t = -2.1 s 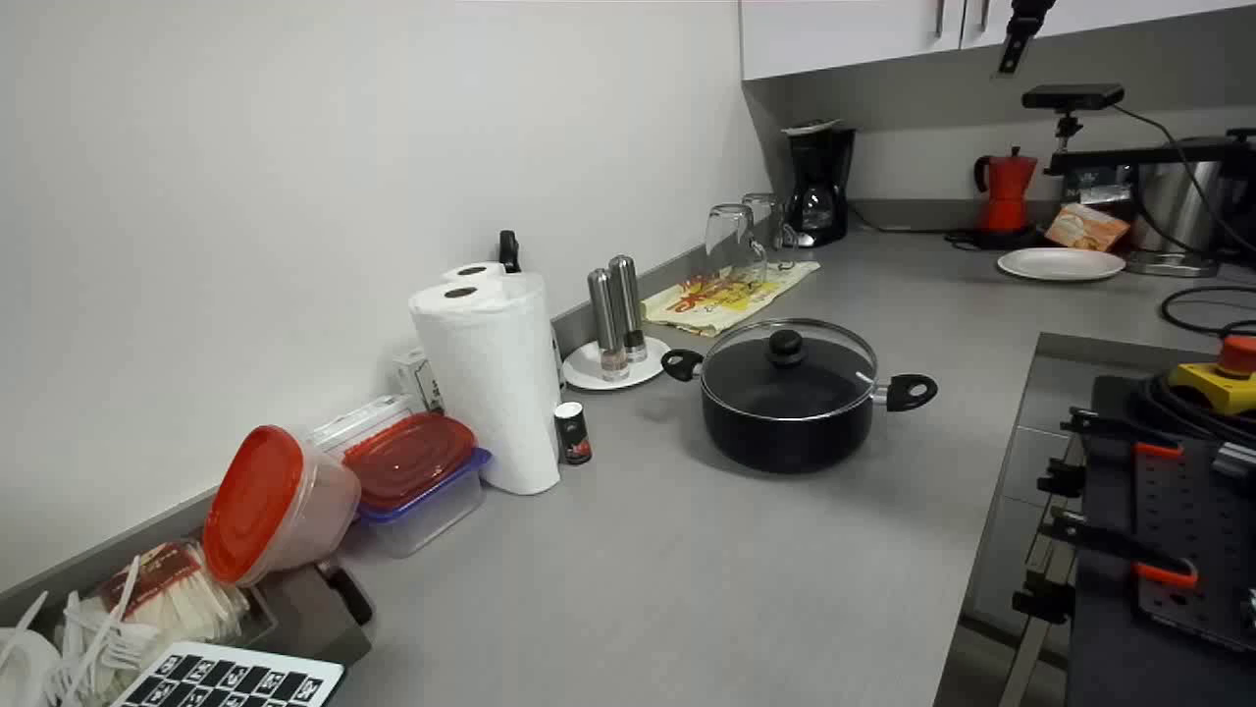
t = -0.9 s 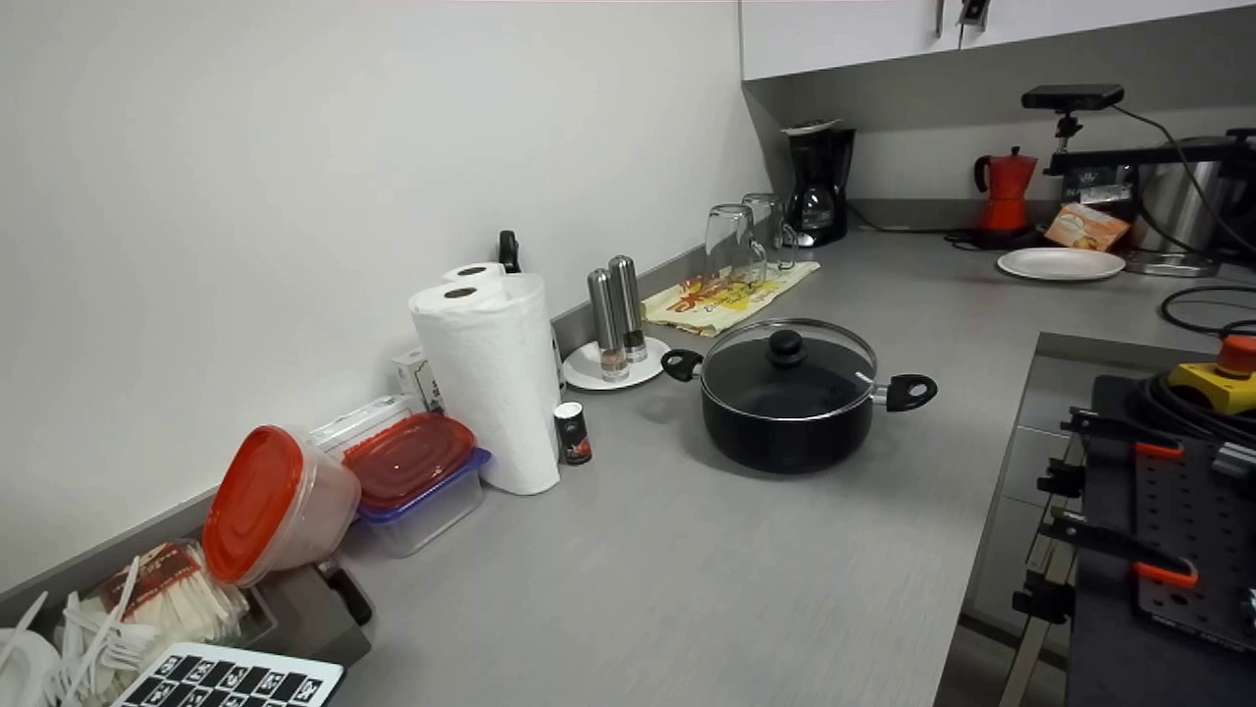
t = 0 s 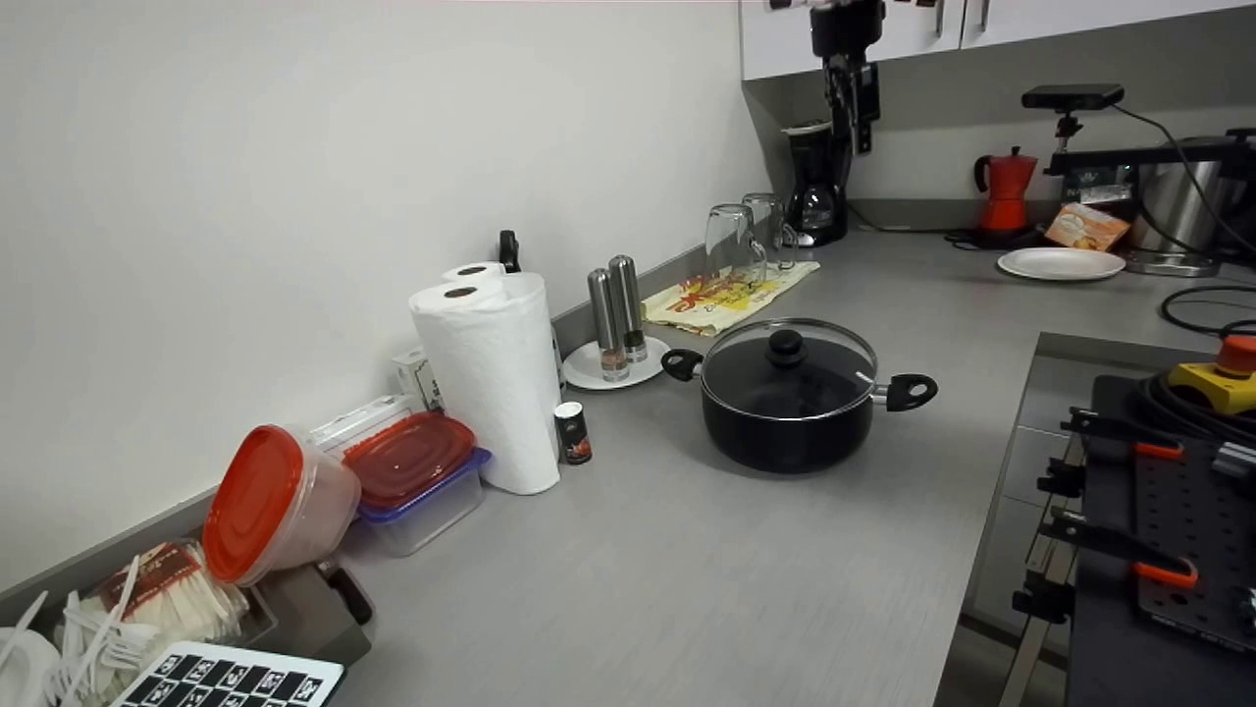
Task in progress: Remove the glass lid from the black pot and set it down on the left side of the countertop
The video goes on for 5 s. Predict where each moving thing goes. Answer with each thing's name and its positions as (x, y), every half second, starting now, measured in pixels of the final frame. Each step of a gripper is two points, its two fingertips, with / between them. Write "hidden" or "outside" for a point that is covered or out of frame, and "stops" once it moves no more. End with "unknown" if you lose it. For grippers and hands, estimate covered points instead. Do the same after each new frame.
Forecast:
glass lid with black knob: (789, 367) (789, 367) (789, 367) (789, 367) (789, 367) (789, 367) (789, 367) (789, 367) (784, 360) (770, 342) (757, 323)
gripper: (842, 137)/(861, 157) (814, 202)/(836, 219) (773, 233)/(794, 248) (755, 291)/(778, 307) (769, 296)/(789, 309) (780, 315)/(800, 328) (779, 317)/(799, 336) (778, 325)/(800, 346) (783, 336)/(802, 355) (789, 339)/(801, 351) (773, 312)/(784, 324)

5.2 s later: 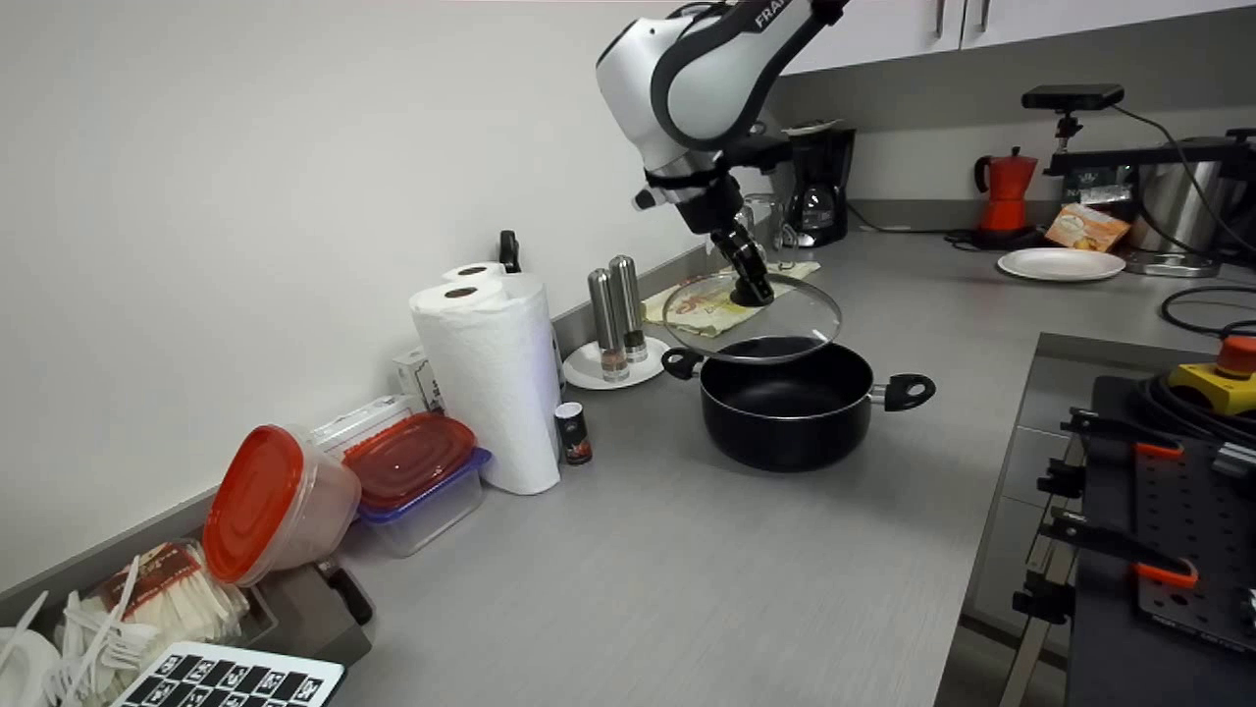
glass lid with black knob: (752, 316) (696, 316) (670, 387) (657, 474) (665, 542) (693, 595) (697, 623) (712, 636) (728, 650) (712, 639) (683, 589)
gripper: (756, 287)/(767, 299) (698, 270)/(716, 284) (657, 335)/(685, 351) (647, 425)/(679, 442) (650, 489)/(684, 507) (675, 539)/(711, 556) (678, 565)/(716, 587) (699, 586)/(736, 612) (707, 589)/(744, 615) (695, 584)/(729, 611) (675, 540)/(699, 563)

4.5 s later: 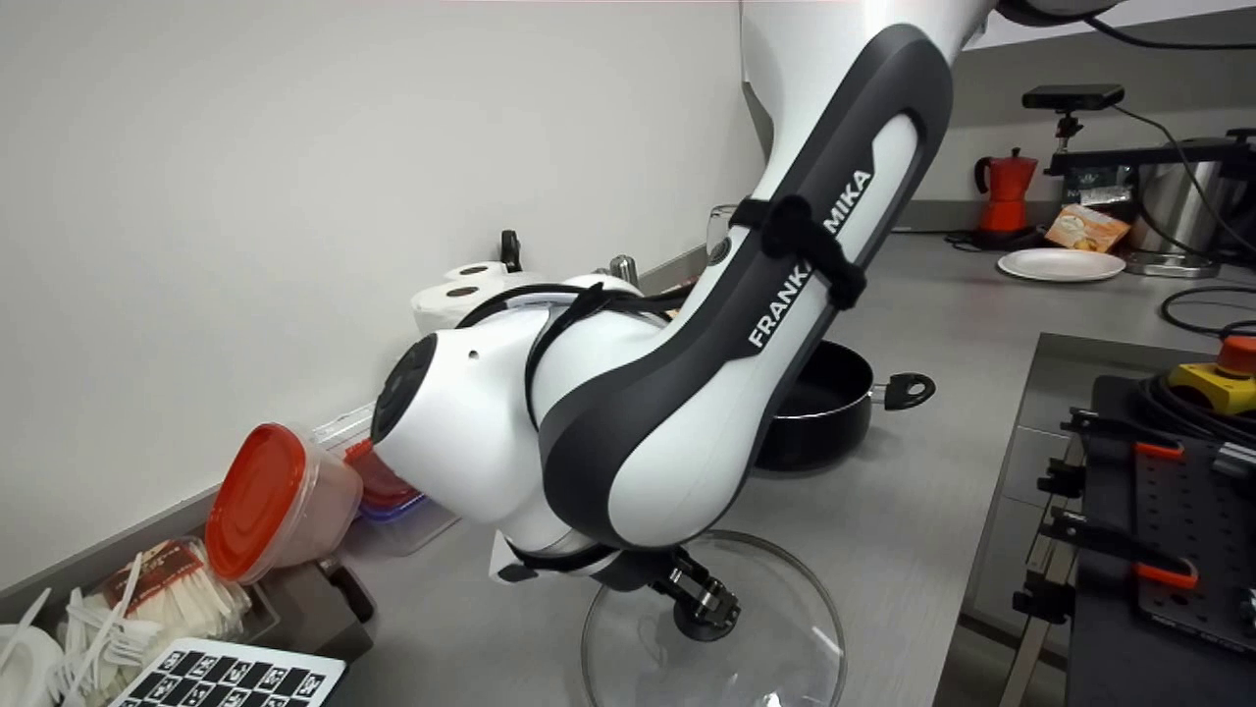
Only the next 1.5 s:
glass lid with black knob: (714, 642) (685, 593) stops
gripper: (697, 586)/(731, 614) (676, 541)/(700, 565) (670, 529)/(699, 557) (665, 525)/(703, 561)

